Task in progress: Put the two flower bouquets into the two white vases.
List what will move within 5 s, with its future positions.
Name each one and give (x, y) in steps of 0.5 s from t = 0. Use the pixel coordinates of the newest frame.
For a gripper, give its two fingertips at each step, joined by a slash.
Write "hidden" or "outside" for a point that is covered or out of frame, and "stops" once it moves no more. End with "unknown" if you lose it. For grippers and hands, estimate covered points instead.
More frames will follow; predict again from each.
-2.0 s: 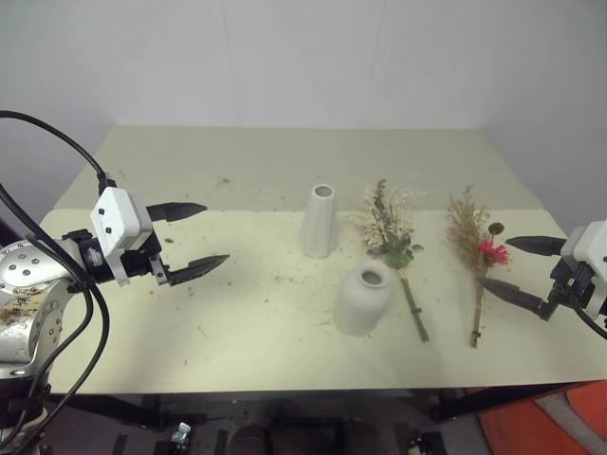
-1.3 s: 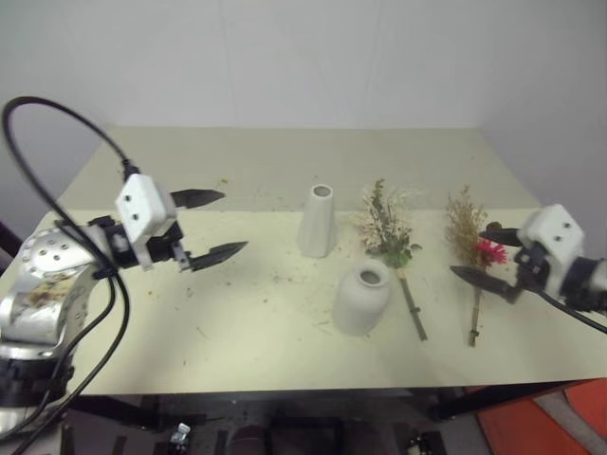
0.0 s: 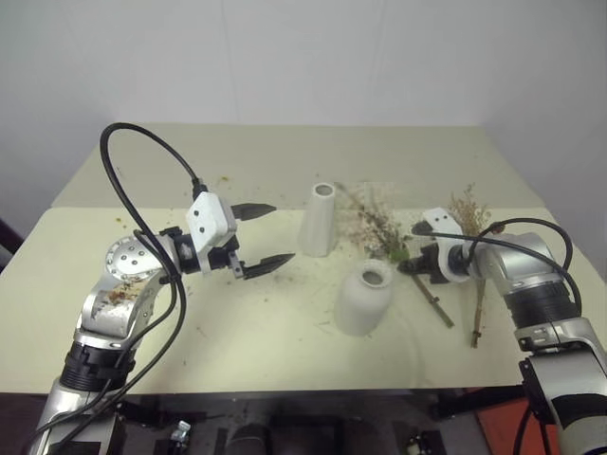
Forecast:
cream bouquet with pink roses: (391, 242) (433, 93) (398, 76) (362, 59) (344, 50) (348, 52) (343, 49) (341, 48) (340, 46) (339, 57) (335, 81)
left gripper: (277, 208)/(296, 254) (269, 206)/(288, 251) (249, 203)/(272, 246) (228, 201)/(255, 242) (217, 203)/(247, 241) (217, 206)/(247, 245) stops
right gripper: (411, 229)/(397, 267) (431, 149)/(428, 172) (390, 126)/(385, 139) (350, 104)/(342, 107) (329, 92)/(321, 92) (332, 94)/(323, 94) (328, 92)/(320, 92) (326, 91)/(318, 91) (326, 89)/(317, 90) (323, 100)/(315, 102) (320, 131)/(311, 133)

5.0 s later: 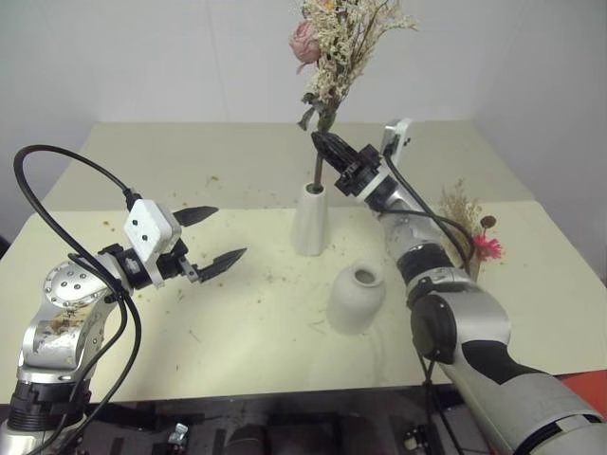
cream bouquet with pink roses: (335, 81) (332, 89) (308, 118) (305, 129) (307, 130) (309, 130) stops
brown bouquet with magenta flowers: (476, 253) (476, 253) (476, 253) (476, 253) (476, 253) (480, 244) (500, 199) (519, 155) (557, 86) (504, 92) (468, 116)
left gripper: (219, 209)/(248, 248) (218, 209)/(247, 247) (218, 207)/(247, 247) (223, 209)/(250, 249) (251, 211)/(272, 256) (277, 213)/(293, 261) (279, 214)/(295, 262) (281, 215)/(296, 264) (277, 211)/(293, 260) (267, 210)/(282, 261) (261, 215)/(277, 264)
right gripper: (320, 131)/(311, 133) (318, 138)/(309, 140) (326, 145)/(308, 161) (376, 137)/(352, 158) (454, 178)/(424, 209) (513, 221)/(481, 264) (517, 206)/(491, 241) (521, 190)/(501, 218) (533, 144)/(525, 147) (453, 153)/(445, 156) (414, 185)/(405, 188)

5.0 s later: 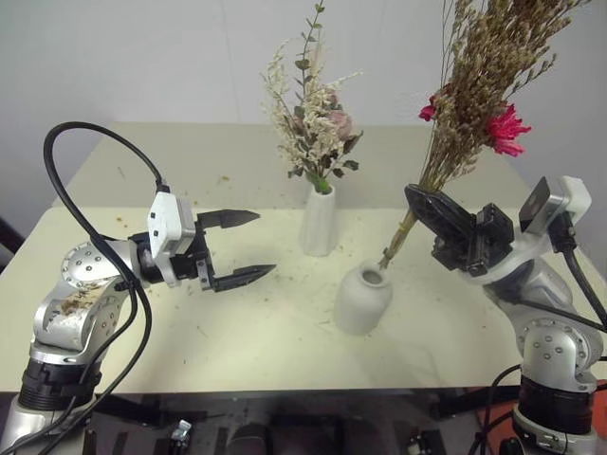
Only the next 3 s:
brown bouquet with magenta flowers: (468, 116) (433, 148) (421, 168) (397, 186) (394, 190) (391, 195) (389, 197)
left gripper: (261, 215)/(277, 264) (259, 214)/(276, 263) (257, 214)/(275, 263) (251, 216)/(269, 264) (222, 217)/(242, 264) (193, 219)/(215, 264) (169, 223)/(193, 265)
right gripper: (414, 185)/(405, 188) (390, 217)/(381, 220) (388, 234)/(379, 244) (406, 246)/(390, 278) (437, 245)/(422, 280) (468, 244)/(454, 281) (482, 251)/(469, 292)

